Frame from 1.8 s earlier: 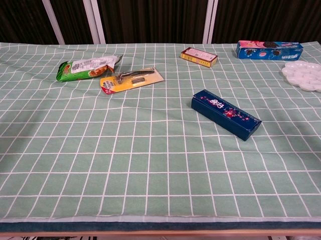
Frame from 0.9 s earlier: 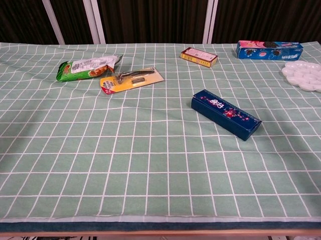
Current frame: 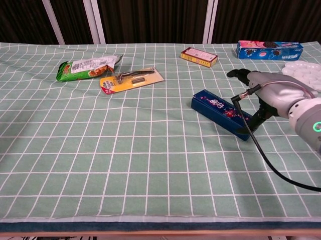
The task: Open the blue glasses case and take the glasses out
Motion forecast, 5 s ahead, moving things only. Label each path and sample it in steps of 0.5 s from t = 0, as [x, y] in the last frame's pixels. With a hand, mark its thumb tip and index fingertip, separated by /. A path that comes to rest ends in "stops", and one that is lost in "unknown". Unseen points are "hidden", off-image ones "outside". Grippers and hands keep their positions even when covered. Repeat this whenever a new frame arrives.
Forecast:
blue glasses case: [226, 115] [224, 110] [226, 109] [225, 109] stops
right robot hand: [238, 131]/[227, 75] [238, 124]/[233, 72] [244, 119]/[239, 68] [239, 117]/[233, 67] [217, 108]/[208, 74] [210, 115]/[199, 86] [210, 117]/[200, 92] [210, 119]/[202, 95] [211, 119]/[202, 98] [211, 118]/[203, 99] [211, 115]/[202, 97]

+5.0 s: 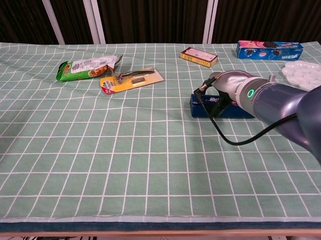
blue glasses case: [225, 106] [227, 107] [228, 105] [228, 102] [227, 103] [227, 104] [227, 104] [225, 106] [225, 113] [242, 120] [257, 122]
round wire-frame glasses: hidden hidden hidden hidden hidden hidden hidden hidden hidden [253, 116] [264, 116]
right robot hand: [211, 115]/[202, 97] [212, 113]/[204, 95] [218, 107]/[207, 94] [222, 97]/[212, 84] [214, 95]/[204, 74] [208, 99]/[197, 71] [210, 120]/[200, 94] [214, 128]/[207, 106] [238, 137]/[231, 113] [271, 136]/[261, 109] [284, 130]/[274, 95]

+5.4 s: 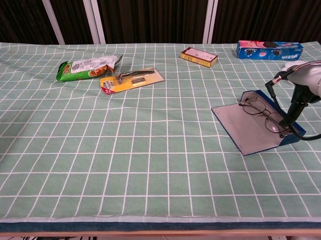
blue glasses case: [257, 122] [258, 124] [266, 124] [273, 123] stops
round wire-frame glasses: [264, 116] [266, 116] [270, 114] [272, 111] stops
right robot hand: [280, 124]/[275, 83] [292, 129]/[293, 88] [301, 121]/[302, 85] [303, 110]/[304, 77] [288, 99]/[290, 70] [276, 96]/[281, 76] [269, 96]/[275, 84] [269, 100]/[273, 90] [269, 100]/[272, 92] [271, 102]/[275, 95] [272, 103]/[276, 97]

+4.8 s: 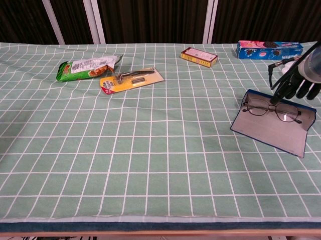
blue glasses case: [274, 122] [274, 122] [274, 124] [273, 123] [272, 122] [258, 113] [243, 101] [240, 104] [239, 104] [237, 100] [235, 96]
round wire-frame glasses: [272, 110] [272, 110] [272, 112] [271, 110] [270, 109] [256, 99] [242, 89] [241, 96] [240, 97] [238, 94] [239, 96]
right robot hand: [272, 103]/[276, 96] [272, 103]/[276, 97] [273, 104]/[277, 100] [272, 102]/[276, 98] [271, 101]/[275, 97] [257, 90]/[259, 85] [242, 79]/[242, 74] [237, 83]/[235, 76] [234, 85]/[233, 77] [233, 80]/[231, 73] [231, 76]/[230, 69]

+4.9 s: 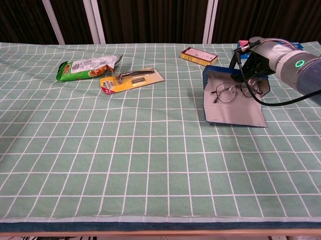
round wire-frame glasses: [237, 91] [247, 119] [256, 126] [256, 126] [256, 126] [256, 126] [256, 126] [256, 127] [257, 128] [258, 128] [264, 128]
right robot hand: [232, 76]/[230, 70] [230, 73]/[229, 65] [237, 78]/[235, 69] [243, 80]/[239, 60] [273, 101]/[267, 86] [273, 121]/[262, 104] [265, 128]/[255, 113] [260, 131]/[255, 121] [260, 130]/[257, 123] [261, 129]/[258, 124] [264, 127]/[261, 125]

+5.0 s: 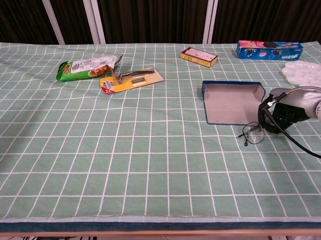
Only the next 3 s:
round wire-frame glasses: [264, 128] [261, 123] [245, 112] [205, 112] [166, 125] [162, 126] [161, 119]
right robot hand: [264, 127]/[261, 125] [262, 122]/[259, 120] [247, 111]/[245, 108] [208, 111]/[206, 108] [172, 128]/[169, 123] [164, 134]/[163, 117] [164, 127]/[164, 76]

